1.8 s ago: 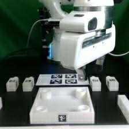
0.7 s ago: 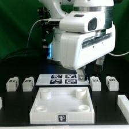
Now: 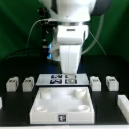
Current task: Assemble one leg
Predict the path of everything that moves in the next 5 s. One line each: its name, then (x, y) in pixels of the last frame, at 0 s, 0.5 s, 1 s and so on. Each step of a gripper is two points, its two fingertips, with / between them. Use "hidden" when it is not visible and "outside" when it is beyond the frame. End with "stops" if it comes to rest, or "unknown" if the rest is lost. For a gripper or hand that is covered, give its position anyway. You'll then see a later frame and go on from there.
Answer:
white square tabletop: (62, 105) (62, 105) (62, 105) (62, 106) (62, 107) (72, 110) (89, 113) (95, 114) stops
gripper: (74, 82)/(77, 73) (65, 95)/(65, 86) (64, 99)/(64, 90) (64, 95)/(64, 93) (64, 95)/(64, 94) (68, 96)/(68, 95) (85, 100)/(85, 99) (92, 101)/(91, 100) (91, 102)/(90, 98) (92, 106)/(89, 95) (92, 106)/(89, 95)

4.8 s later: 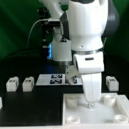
gripper: (92, 106)/(89, 95) (91, 102)/(91, 92) (102, 89)/(112, 81) (107, 85)/(125, 80) (107, 84)/(128, 81) (107, 80)/(127, 78) (105, 80)/(125, 79) (107, 82)/(126, 80) (107, 84)/(126, 83) (109, 85)/(123, 84) (112, 84)/(120, 84)

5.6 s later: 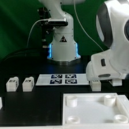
white table leg with tags: (115, 80) (115, 70) (115, 68) (120, 68) (121, 83) (122, 97) (123, 101) (122, 104) (123, 105) stops
gripper: (112, 81)/(120, 80) (111, 69)/(121, 68) (109, 68)/(119, 66) (114, 61)/(126, 60) (116, 66)/(128, 64) (118, 90)/outside (117, 93)/outside (116, 97)/(128, 95) (117, 99)/outside (113, 100)/outside (109, 101)/outside

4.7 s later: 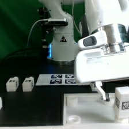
gripper: (110, 101)/outside (109, 101)/outside (113, 98)/outside (107, 99)/outside (114, 98)/(128, 95) (116, 96)/outside (122, 94)/(128, 99) (121, 92)/outside (113, 93)/outside (112, 98)/outside (119, 97)/outside

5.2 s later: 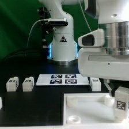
gripper: (118, 97)/outside (123, 95)/outside (121, 95)/outside (114, 98)/outside (111, 100)/outside (118, 99)/outside (121, 97)/(127, 101) (120, 97)/outside (112, 98)/outside (114, 103)/outside (118, 101)/outside

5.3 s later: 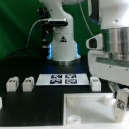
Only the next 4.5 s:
white table leg with tags: (124, 106) (123, 107) (122, 107) (122, 107) (122, 107) (121, 107) (122, 107) stops
gripper: (121, 100)/outside (120, 100)/(126, 105) (113, 100)/outside (109, 102)/outside (113, 102)/outside (115, 101)/(127, 104) (119, 99)/(122, 104) (118, 98)/(125, 107) (110, 101)/outside (111, 101)/outside

